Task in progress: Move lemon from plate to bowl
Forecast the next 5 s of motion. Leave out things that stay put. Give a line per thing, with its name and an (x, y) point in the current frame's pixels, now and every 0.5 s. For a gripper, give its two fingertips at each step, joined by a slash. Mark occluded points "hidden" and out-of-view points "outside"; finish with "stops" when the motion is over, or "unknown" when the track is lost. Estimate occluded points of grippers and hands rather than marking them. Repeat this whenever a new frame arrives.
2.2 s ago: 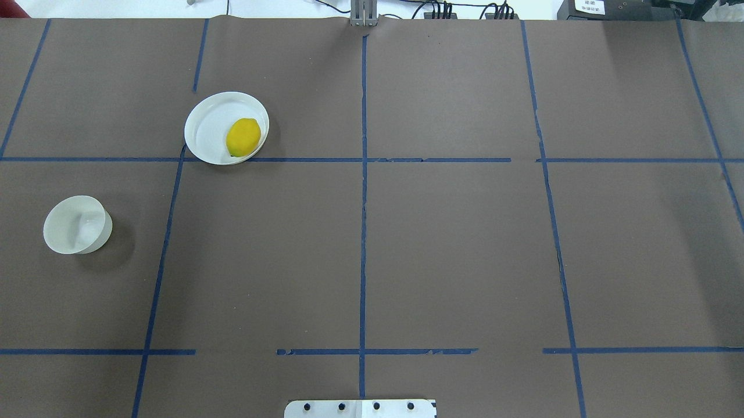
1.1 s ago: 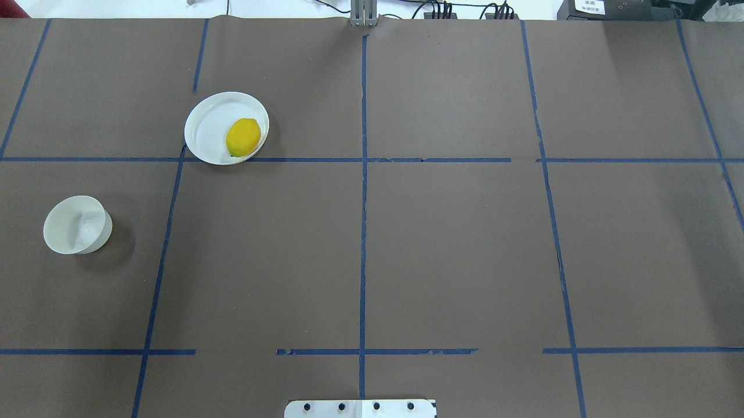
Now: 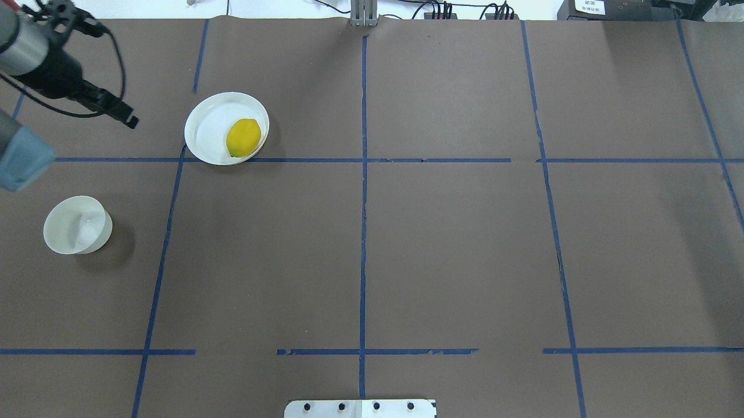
yellow lemon: (243, 137) (243, 137) (242, 137) (241, 138) (241, 138) (224, 120) (180, 122) (114, 144) (83, 166) (72, 188) (60, 210)
black robot gripper: (135, 124)/(98, 111) (233, 119)/(194, 110) (247, 126)/(209, 118) (253, 134)/(216, 126) (259, 142)/(223, 134) (244, 123)/(207, 116) (202, 124)/(162, 118) (139, 144)/(95, 140) (109, 164)/(63, 162) (97, 186)/(51, 185) (85, 207)/(39, 208)

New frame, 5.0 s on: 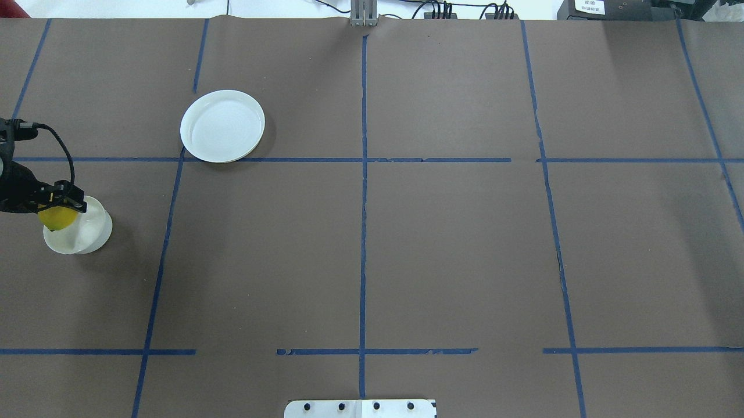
yellow lemon: (59, 212) (65, 217) (70, 222) (76, 226) stops
black robot gripper: (84, 209)/(38, 210) (73, 208)/(27, 208) (63, 207)/(15, 206) (52, 206)/(3, 203) outside outside outside outside outside outside outside

